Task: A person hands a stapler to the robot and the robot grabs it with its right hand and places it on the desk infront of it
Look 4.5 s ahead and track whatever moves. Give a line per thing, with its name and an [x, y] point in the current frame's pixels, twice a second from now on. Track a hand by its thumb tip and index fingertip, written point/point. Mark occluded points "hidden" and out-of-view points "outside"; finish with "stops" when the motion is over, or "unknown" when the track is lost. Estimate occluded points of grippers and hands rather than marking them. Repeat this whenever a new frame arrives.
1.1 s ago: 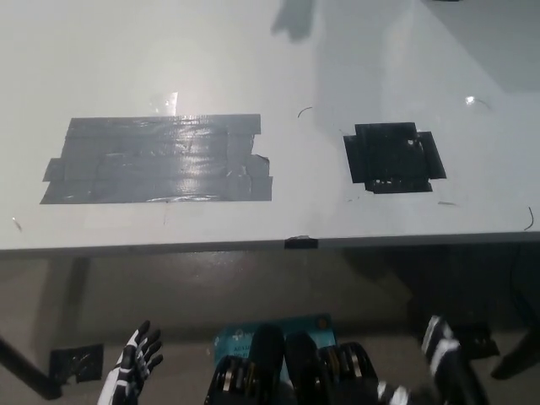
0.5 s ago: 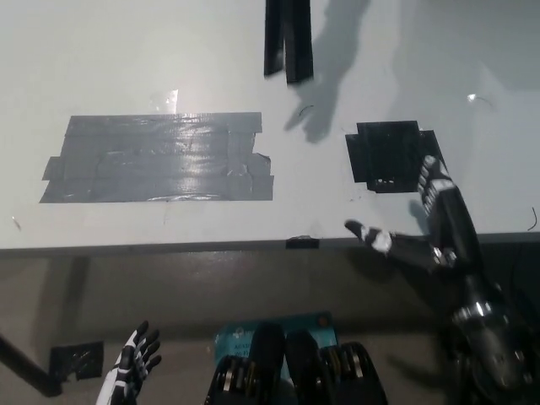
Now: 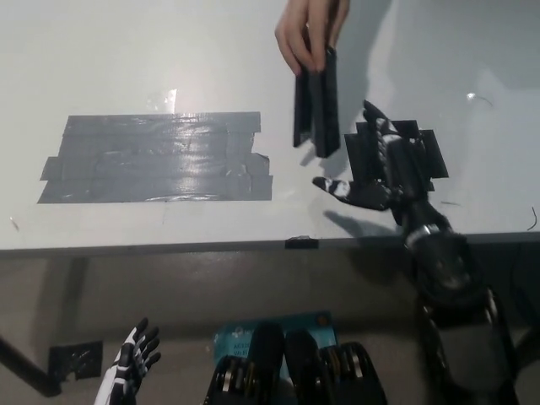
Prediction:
black stapler: [316, 101] [327, 115] [326, 109] [329, 106] [325, 141] [319, 167] [315, 169] [316, 175] stops
left robot hand: [127, 344]/[145, 319] [126, 339]/[144, 313] [126, 338]/[145, 312] [126, 333]/[144, 306] [126, 326]/[144, 299] [126, 318]/[145, 291] [127, 311]/[145, 284] [128, 306]/[147, 278] [130, 302]/[150, 274] [133, 303]/[151, 276]
right robot hand: [314, 181]/[365, 102] [293, 155]/[346, 88] [297, 127]/[336, 89] [304, 112]/[335, 77] [306, 149]/[322, 109] [306, 186]/[306, 133] [307, 200]/[300, 131] [314, 163]/[322, 84] [323, 111]/[364, 21] [359, 256]/[403, 125]
human hand: [332, 46]/[320, 70] [339, 61]/[328, 81] [330, 57]/[317, 74] [319, 25]/[306, 46] outside outside outside outside outside outside

